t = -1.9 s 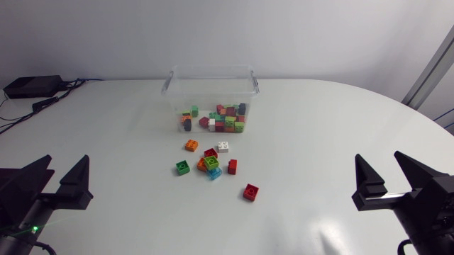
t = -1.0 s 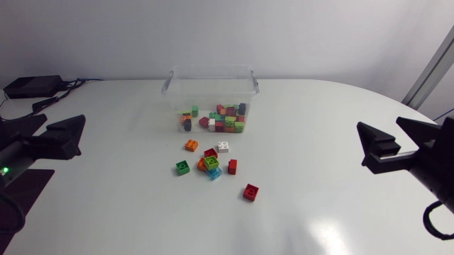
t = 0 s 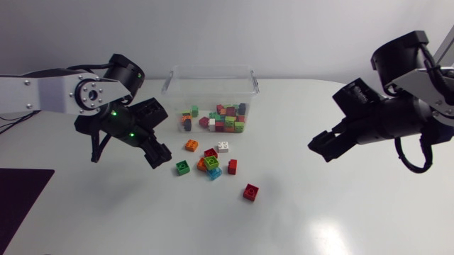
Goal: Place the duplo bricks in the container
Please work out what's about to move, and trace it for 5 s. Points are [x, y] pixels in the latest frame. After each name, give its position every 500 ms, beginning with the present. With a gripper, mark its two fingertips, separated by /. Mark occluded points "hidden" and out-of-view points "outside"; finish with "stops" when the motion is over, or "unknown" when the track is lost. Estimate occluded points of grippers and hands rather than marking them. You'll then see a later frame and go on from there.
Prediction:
green duplo brick: [182, 168] [182, 168] [182, 167] [182, 167] [173, 118] [177, 73] [187, 62] [194, 125] stops
red duplo brick: [250, 192] [250, 192] [250, 192] [250, 192] hidden [249, 183] [248, 145] [245, 91] [228, 67] [207, 98] [194, 116]
robot's left gripper: [155, 143]/[171, 164] [172, 153]/[181, 172] [178, 162]/[185, 176] [175, 169]/[179, 177] [167, 124]/[171, 132] [170, 74]/[178, 78] [182, 69]/[192, 72] [158, 87]/[180, 92] [149, 137]/[173, 144] [168, 140]/[191, 147] [178, 146]/[200, 154]
robot's right gripper: [306, 152]/[331, 135] [282, 181]/[299, 157] [275, 187]/[290, 163] [258, 197]/[270, 174] [248, 205]/[257, 184] [249, 195]/[253, 187] [247, 155]/[252, 147] [242, 102]/[249, 95] [226, 75]/[234, 70] [221, 68]/[235, 62] [230, 77]/[255, 65]

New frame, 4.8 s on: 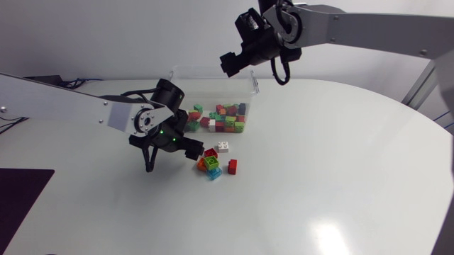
red duplo brick: [194, 116] [195, 116] [197, 116] [198, 116] [198, 116] [198, 116] [198, 116] [198, 116] [202, 115] stops
orange duplo brick: hidden hidden hidden [189, 137] [182, 117] [183, 93] [186, 67] [189, 94] [188, 112] stops
red duplo brick: [232, 166] [232, 166] [232, 166] [232, 166] [232, 166] [235, 162] [240, 157] [246, 129] [237, 84] hidden hidden
robot's left gripper: [174, 149]/[197, 157] [179, 142]/[198, 148] [187, 147]/[199, 150] [186, 139]/[193, 143] [175, 118]/[184, 122] [170, 92]/[180, 96] [183, 66]/[192, 69] [185, 75]/[197, 78] [164, 79]/[188, 88] [166, 114]/[186, 132] [181, 127]/[194, 150]
robot's right gripper: [222, 71]/[245, 60] [241, 112]/[265, 97] [246, 147]/[265, 127] [241, 174]/[251, 152] [233, 175]/[241, 155] [230, 175]/[233, 166] [238, 164]/[241, 156] [247, 138]/[250, 130] [235, 83]/[241, 76] [220, 74]/[227, 69] [220, 70]/[229, 65]

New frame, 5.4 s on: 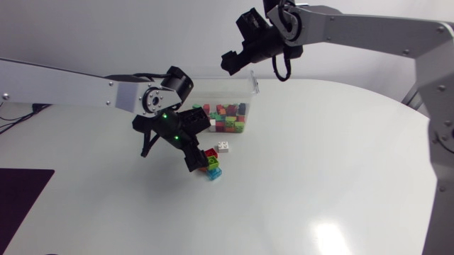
lime green duplo brick: [211, 162] [211, 162] [205, 153] [187, 127] [170, 92] [176, 71] [192, 86] [204, 116] stops
translucent blue duplo brick: [214, 172] [214, 172] [214, 172] [214, 172] [214, 172] [219, 170] [233, 151] [245, 113] [236, 76] [227, 67] hidden
robot's left gripper: [197, 147]/[208, 170] [206, 156]/[214, 173] [207, 165]/[211, 173] [182, 132]/[188, 139] [165, 100]/[173, 105] [168, 72]/[177, 75] [185, 71]/[195, 74] [173, 76]/[197, 83] [171, 135]/[193, 150] [184, 157]/[206, 173] [192, 160]/[212, 170]
robot's right gripper: [220, 70]/[241, 59] [240, 108]/[262, 94] [235, 133]/[256, 118] [217, 166]/[236, 149] [209, 180]/[226, 164] [212, 178]/[219, 171] [230, 158]/[237, 152] [242, 114]/[250, 109] [232, 78]/[240, 75] [220, 67]/[228, 64] [215, 71]/[235, 62]

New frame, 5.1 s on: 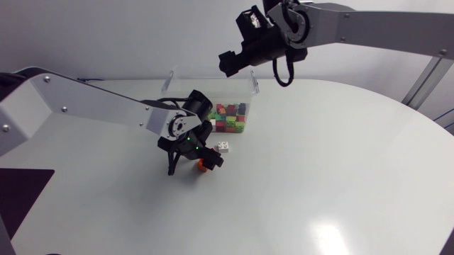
orange duplo brick: [204, 164] [196, 163] [177, 119] [167, 76] [167, 55] [172, 51] [188, 91] [198, 115] hidden hidden hidden
white duplo brick: [223, 147] [223, 147] [223, 147] [223, 147] [223, 147] [226, 144] [241, 131] [255, 111] [265, 81] [256, 55] [239, 55]
robot's left gripper: [195, 158]/[212, 168] [194, 163]/[202, 168] [170, 117]/[179, 121] [161, 72]/[171, 74] [161, 50]/[171, 52] [166, 46]/[176, 48] [185, 58]/[199, 60] [184, 86]/[205, 99] [206, 143]/[217, 161] [207, 152]/[215, 166] [202, 157]/[206, 165]
robot's right gripper: [218, 72]/[241, 62] [246, 103]/[269, 93] [226, 146]/[248, 135] [215, 151]/[236, 142] [217, 149]/[233, 143] [217, 150]/[227, 146] [229, 153]/[237, 150] [260, 109]/[269, 107] [259, 82]/[269, 81] [253, 48]/[263, 47] [231, 57]/[240, 57]

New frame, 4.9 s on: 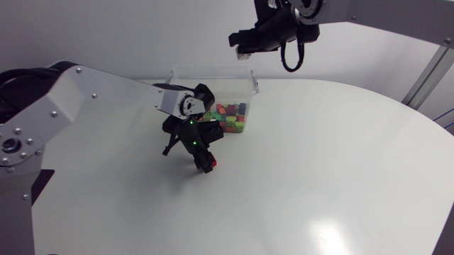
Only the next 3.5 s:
white duplo brick: [243, 53] [225, 64] [213, 109] stops
red duplo brick: [211, 161] [192, 118] [188, 62] [199, 75] [199, 102] [197, 112] stops
robot's left gripper: [206, 163]/[209, 171] [188, 122]/[193, 131] [184, 69]/[192, 76] [197, 58]/[206, 62] [182, 67]/[204, 78] [122, 48]/[153, 61] [67, 58]/[109, 70] [30, 92]/[79, 100]
robot's right gripper: [238, 55]/[247, 54] [219, 64]/[233, 62] [228, 72]/[253, 67] [252, 104]/[280, 95] [286, 102]/[317, 91] [329, 105]/[367, 94] [359, 117]/[405, 106] [374, 134]/[425, 125]

